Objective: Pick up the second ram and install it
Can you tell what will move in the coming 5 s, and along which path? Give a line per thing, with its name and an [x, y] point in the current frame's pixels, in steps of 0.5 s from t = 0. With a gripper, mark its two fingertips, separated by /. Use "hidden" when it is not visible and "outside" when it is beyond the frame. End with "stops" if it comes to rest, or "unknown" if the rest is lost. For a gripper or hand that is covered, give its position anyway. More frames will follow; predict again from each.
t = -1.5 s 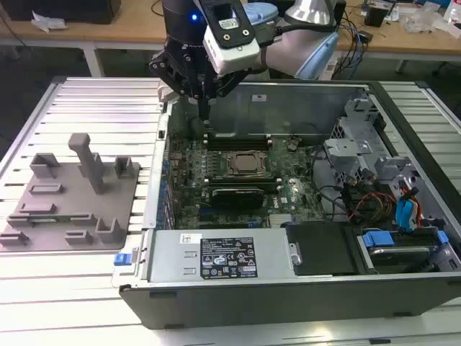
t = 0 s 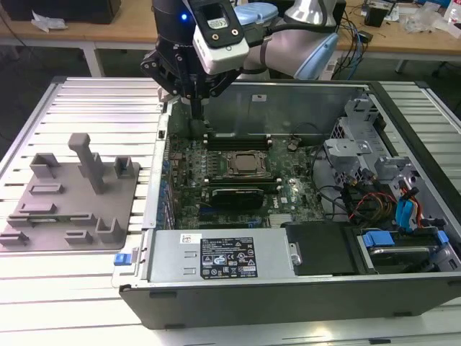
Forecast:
gripper: [196, 128]/[196, 128] [193, 128]/[193, 128] [188, 129]/[188, 129] [184, 129]/[184, 129] [182, 129]/[182, 129] [178, 129]/[178, 129] [174, 129]/[174, 129] [169, 129]/[169, 129] [164, 129]/[164, 129] [158, 130]/[158, 130] [150, 130]/[150, 130]

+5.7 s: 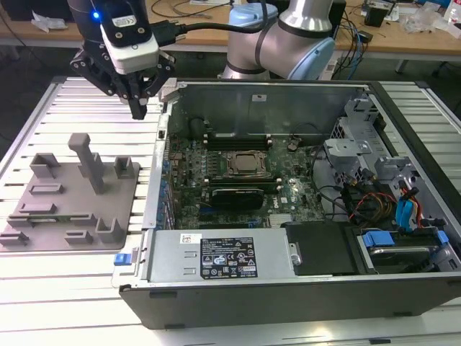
gripper: [142, 130]/[142, 130] [136, 130]/[136, 130] [132, 130]/[132, 130] [127, 131]/[127, 131] [119, 131]/[119, 131] [104, 133]/[104, 133] [93, 135]/[93, 135] [81, 138]/[81, 138] [72, 142]/[72, 142] [65, 151]/[65, 151] [59, 160]/[59, 160]

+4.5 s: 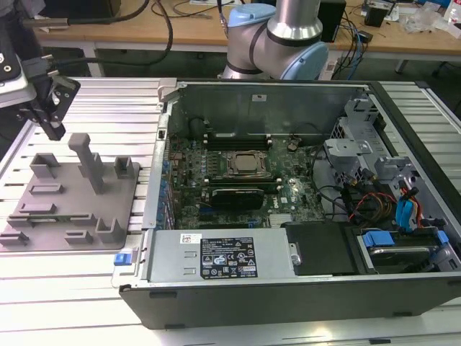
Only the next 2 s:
gripper: [65, 151]/[65, 151] [59, 160]/[59, 160] [54, 167]/[54, 167] [52, 174]/[52, 174] [52, 175]/[52, 175]

